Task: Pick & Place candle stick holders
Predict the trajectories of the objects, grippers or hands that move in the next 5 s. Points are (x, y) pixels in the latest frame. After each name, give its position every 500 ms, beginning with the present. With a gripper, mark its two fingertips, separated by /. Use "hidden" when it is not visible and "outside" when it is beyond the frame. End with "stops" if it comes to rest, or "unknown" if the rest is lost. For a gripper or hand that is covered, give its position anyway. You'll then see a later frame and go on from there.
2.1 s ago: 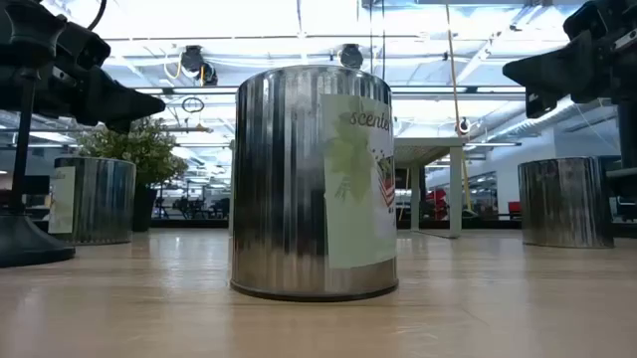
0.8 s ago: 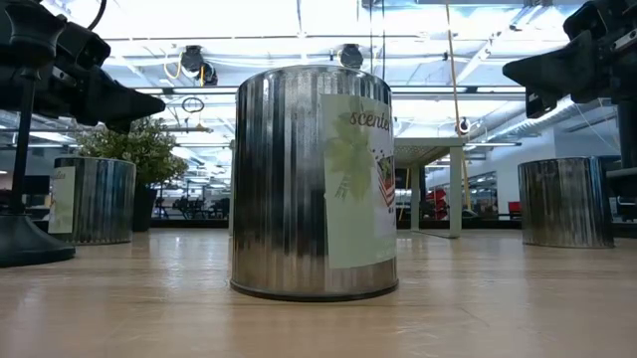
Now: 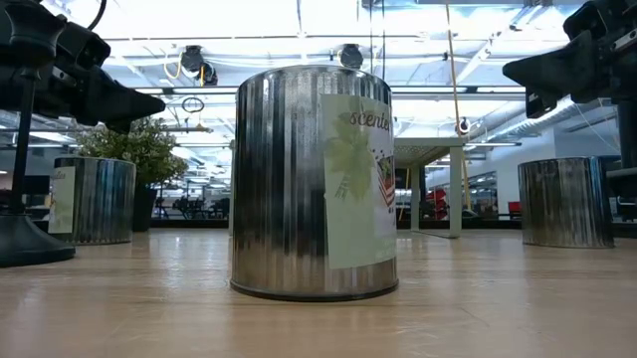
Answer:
robot's left gripper: (165, 106)/(163, 104) (165, 106)/(163, 104) (165, 106)/(163, 104) (165, 106)/(163, 104) (165, 106)/(163, 104) (165, 106)/(163, 104) (165, 106)/(163, 104) (166, 101)/(163, 99) (152, 64)/(144, 58) (143, 50)/(98, 29) (94, 4)/outside
robot's right gripper: (512, 97)/(512, 97) (512, 97)/(512, 97) (512, 97)/(512, 97) (512, 97)/(512, 97) (512, 96)/(512, 97) (512, 97)/(512, 97) (512, 96)/(512, 96) (518, 69)/(513, 72) (521, 41)/(508, 49) (520, 40)/(508, 46) (521, 35)/(509, 42)

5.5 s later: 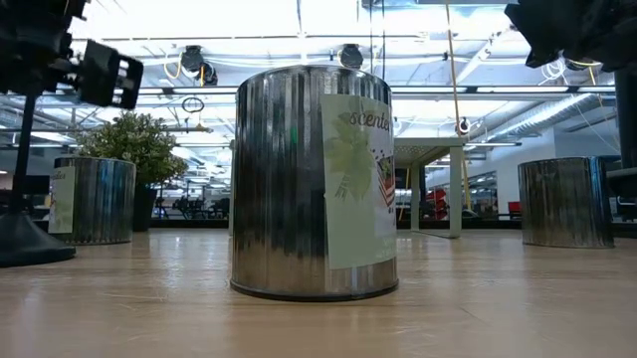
black candlestick holder: (25, 135) (101, 95) (178, 54) (248, 29) (284, 60) hidden hidden hidden hidden hidden hidden
robot's left gripper: (105, 73)/(7, 46) (83, 145)/outside (92, 58)/(88, 57) outside (301, 62)/(302, 62) (293, 108)/(294, 108) (297, 120)/(300, 119) (282, 116)/(289, 112) (264, 96)/(272, 92) (262, 84)/(268, 78) (262, 84)/(269, 78)
robot's right gripper: (523, 26)/(511, 34) (523, 28)/(510, 35) (521, 35)/(509, 41) (519, 41)/(506, 48) (514, 56)/(502, 61) (513, 61)/(500, 66) (513, 60)/(500, 66) (548, 37)/(520, 50) outside/(575, 34) outside outside

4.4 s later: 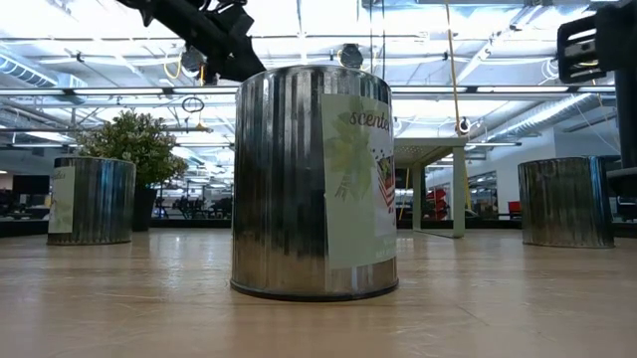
black candlestick holder: hidden hidden hidden hidden (437, 75) (383, 71) (404, 105) stops
robot's left gripper: (262, 83)/(268, 78) (262, 84)/(269, 78) (261, 84)/(268, 78) (262, 84)/(269, 78) (262, 84)/(269, 78) (261, 90)/(266, 84) (243, 80)/(245, 72) (145, 67)/(131, 53) (14, 124)/outside outside outside
robot's right gripper: outside outside outside outside (417, 39)/(416, 39) (372, 80)/(372, 80) (395, 122)/(396, 122) (394, 125)/(400, 126) (396, 125)/(406, 126) (401, 111)/(411, 113) (404, 115)/(414, 117)

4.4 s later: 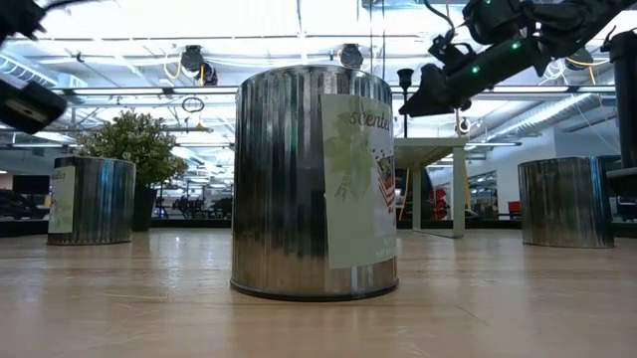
robot's left gripper: outside outside outside outside outside outside outside (351, 51)/(351, 51) (350, 97)/(351, 97) (359, 108)/(359, 107) (351, 116)/(352, 115)
robot's right gripper: (401, 114)/(411, 115) (403, 111)/(412, 113) (411, 131)/(420, 131) (409, 130)/(417, 130) (409, 131)/(415, 132) (407, 128)/(412, 129) (404, 124)/(409, 127) (407, 116)/(410, 120) (415, 127)/(417, 131) stops

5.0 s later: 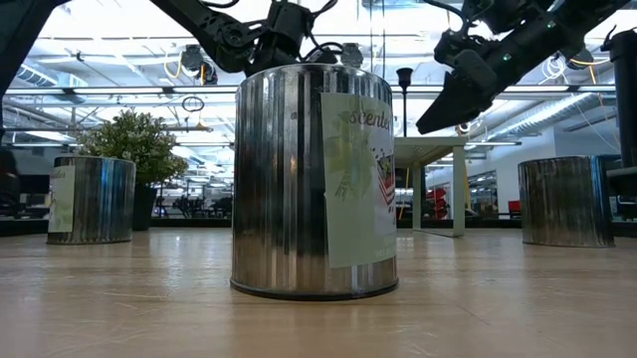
ribbed silver candle tin: (92, 201) (92, 201) (92, 201) (92, 201) (92, 201) (92, 201) (91, 201) (90, 201) (90, 201) (117, 172) (194, 107)
robot's left gripper: (351, 116)/(352, 115) (355, 114)/(360, 113) (344, 125)/(350, 125) (338, 134)/(345, 134) (302, 67)/(307, 67) (211, 50)/(211, 46) (122, 150)/(122, 149) (103, 163)/(106, 162) (120, 154)/(123, 152) (111, 182)/(112, 183) (210, 34)/(210, 34)
robot's right gripper: (417, 131)/(420, 135) (421, 135)/(423, 139) (422, 136)/(424, 140) (428, 139)/(429, 143) (434, 135)/(432, 141) (430, 133)/(429, 131) (437, 86)/(435, 92) (437, 89)/(435, 96) (437, 88)/(435, 96) (441, 108)/(438, 114) (433, 101)/(430, 107)

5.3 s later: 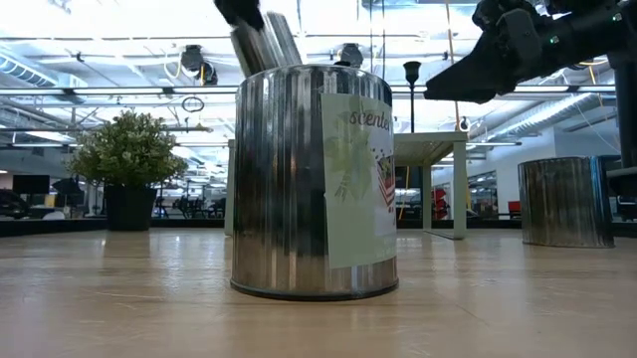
ribbed silver candle tin: (565, 202) (565, 202) (565, 202) (565, 202) (565, 202) (565, 202) (565, 202) (567, 202) (561, 187) (492, 117) (397, 82)
robot's left gripper: (261, 29)/(261, 29) (274, 82)/(273, 82) (280, 102)/(280, 101) (277, 106)/(277, 105) (282, 95)/(280, 91) (272, 64)/(270, 59) (236, 28)/(230, 19) (249, 93)/(245, 87) (247, 94)/(241, 88) (247, 93)/(239, 88) (257, 84)/(249, 79)
robot's right gripper: (429, 91)/(427, 98) (429, 90)/(427, 98) (429, 86)/(426, 94) (429, 84)/(425, 91) (429, 84)/(425, 91) (434, 67)/(427, 77) (497, 95)/(479, 111) (600, 164)/(570, 168) (595, 179)/(593, 179) (520, 58)/(520, 59) (410, 58)/(410, 58)

